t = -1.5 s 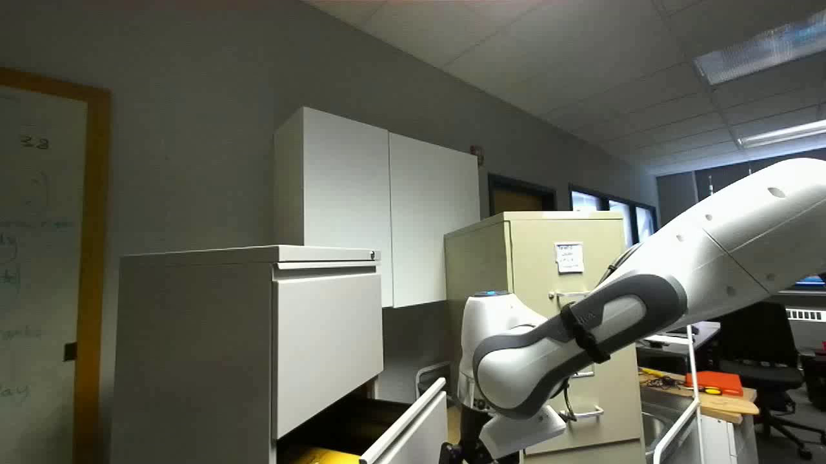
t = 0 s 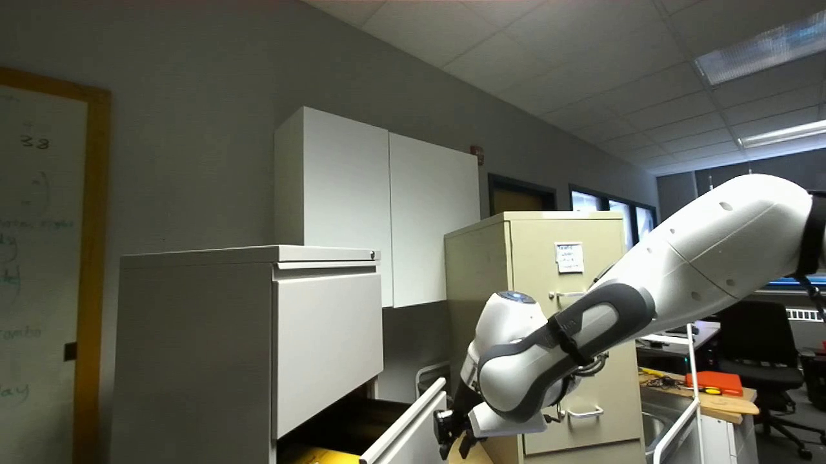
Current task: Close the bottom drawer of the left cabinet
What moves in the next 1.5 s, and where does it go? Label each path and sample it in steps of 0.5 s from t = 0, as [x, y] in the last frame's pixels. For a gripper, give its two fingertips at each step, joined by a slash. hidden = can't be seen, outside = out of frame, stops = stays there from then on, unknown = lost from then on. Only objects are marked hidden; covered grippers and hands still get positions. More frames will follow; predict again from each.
light grey cabinet drawer: [377, 433] [376, 433] [367, 434] [354, 434]
gripper: [463, 453]/[444, 455] [442, 435]/[441, 434] [418, 421]/[418, 421] [395, 408]/[395, 407]

